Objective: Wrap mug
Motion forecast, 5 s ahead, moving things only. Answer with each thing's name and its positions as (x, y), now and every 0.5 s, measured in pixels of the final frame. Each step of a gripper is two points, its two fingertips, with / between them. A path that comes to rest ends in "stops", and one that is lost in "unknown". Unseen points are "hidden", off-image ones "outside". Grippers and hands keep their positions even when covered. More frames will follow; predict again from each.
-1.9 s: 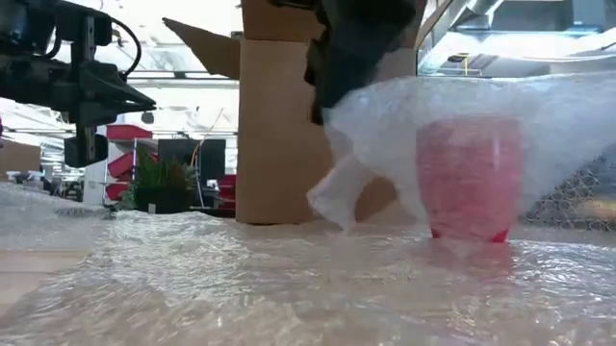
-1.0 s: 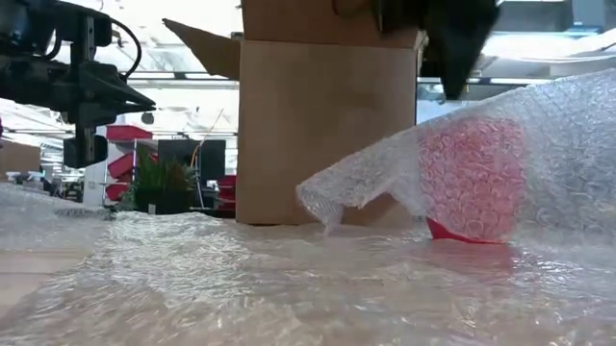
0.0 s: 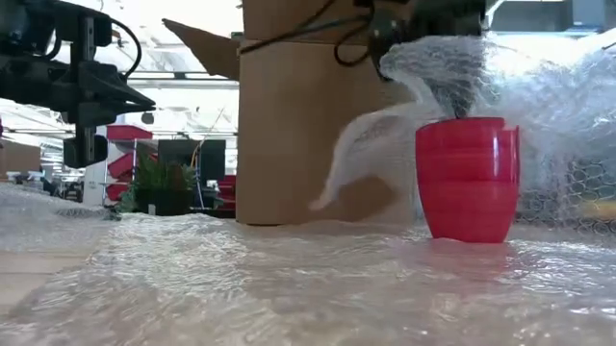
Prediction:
right gripper: (457, 119)/(464, 120) (463, 120)/(471, 121) (465, 119)/(472, 120) (471, 132)/(478, 133) (465, 167)/(473, 168) (452, 103)/(460, 104) (440, 97)/(448, 98) (454, 95)/(460, 96) (461, 81)/(469, 82) (475, 37)/(482, 37) (466, 119)/(474, 120)

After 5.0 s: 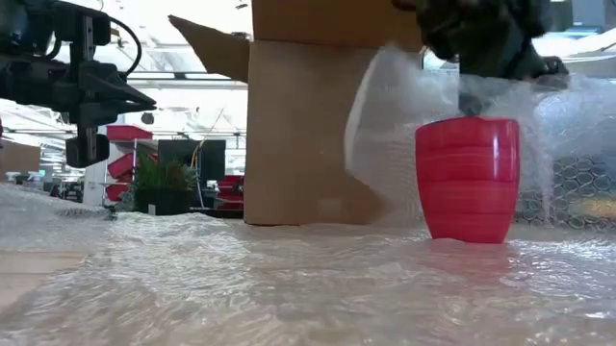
red mug: (468, 178) (482, 177) (474, 178) (474, 178) (479, 178) (481, 178) (482, 178) (492, 177) (490, 177) (491, 174) (491, 156)
bubble wrap sheet: (417, 217) (422, 224) (422, 222) (422, 222) (428, 225) (430, 223) (431, 222) (433, 220) (432, 223) (429, 222) (417, 215)
right gripper: (466, 119)/(474, 120) (489, 179)/(497, 180) (475, 98)/(480, 99) (448, 115)/(455, 116) (467, 164)/(475, 165) (467, 122)/(474, 123) (467, 155)/(475, 156) (485, 161)/(497, 163) (478, 64)/(511, 72) (484, 135)/(493, 138) (484, 145)/(497, 152)

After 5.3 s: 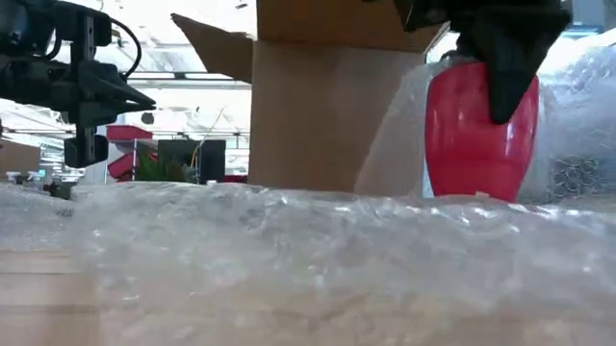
red mug: (480, 132) (491, 152) (457, 155) (437, 166) (437, 179) stops
bubble wrap sheet: (414, 210) (445, 213) (427, 220) (415, 226) (412, 229) (409, 228) (409, 228) (412, 227) (419, 226) (429, 185) (440, 134)
right gripper: (483, 120)/(500, 123) (491, 146)/(531, 150) (461, 151)/(499, 155) (445, 164)/(481, 170) (442, 162)/(480, 166) (433, 136)/(476, 133) outside outside (570, 293)/(606, 312) (511, 170)/(534, 182) (431, 19)/(437, 20)

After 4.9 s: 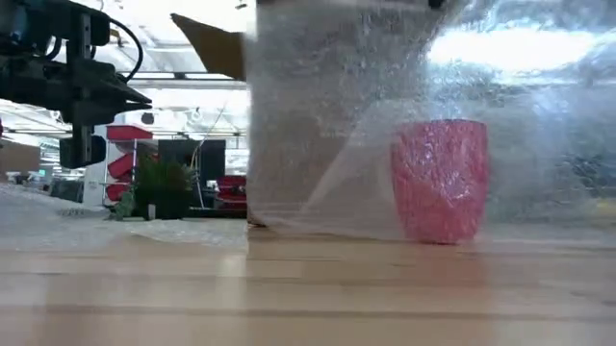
bubble wrap sheet: (438, 130) (448, 150) (455, 150) (458, 152) (450, 161) (447, 166) (449, 163) (447, 166) (446, 168) (446, 173) (447, 182)
right gripper: (432, 7)/(438, 8) (427, 66)/(433, 68) (450, 60)/(456, 62) (463, 53)/(469, 55) (456, 79)/(463, 80) (450, 110)/(459, 111) (454, 106)/(477, 108) (473, 99)/(505, 98) (478, 57)/(495, 54) (465, 89)/(472, 88) (449, 187)/(456, 188)

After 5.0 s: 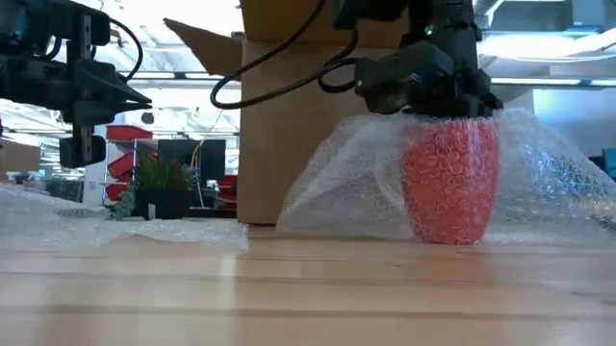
bubble wrap sheet: (447, 182) (447, 182) (444, 181) (436, 178) (433, 178) (433, 177) (433, 177) (434, 177) (435, 177) stops
cardboard box: (326, 115) (326, 115) (329, 115) (334, 115) (334, 115) (334, 115) (334, 115) (334, 115) (335, 115) (343, 115) (345, 115)
right gripper: (449, 187)/(456, 188) (446, 133)/(454, 134) (439, 156)/(448, 157) (433, 133)/(442, 134) (429, 145)/(438, 146) (431, 139)/(440, 140) (431, 150)/(439, 151) (431, 162)/(440, 163) (455, 81)/(463, 82) (444, 104)/(453, 105) (448, 143)/(457, 144)

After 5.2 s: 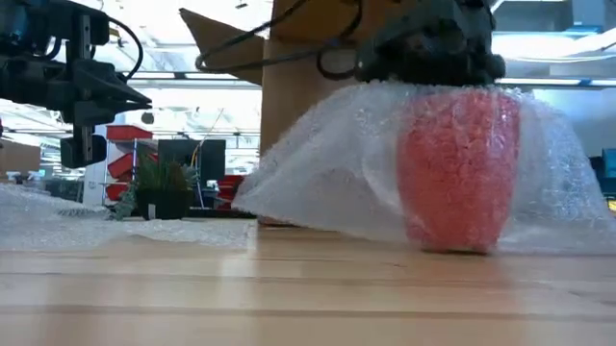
red mug: (453, 169) (450, 172) (450, 172) (449, 172) (450, 172) (501, 169) (562, 166) (562, 167) (566, 166) (573, 164) (580, 162)
bubble wrap sheet: (437, 170) (436, 174) (436, 174) (436, 174) (436, 174) (487, 173) (549, 172) (549, 172) (550, 170) (552, 166) (554, 163)
right gripper: (452, 158)/(461, 159) (444, 94)/(451, 95) (429, 90)/(438, 91) (446, 165)/(454, 166) (381, 83)/(388, 83) (388, 96)/(395, 97) (423, 145)/(430, 147) outside outside outside (425, 125)/(493, 130)

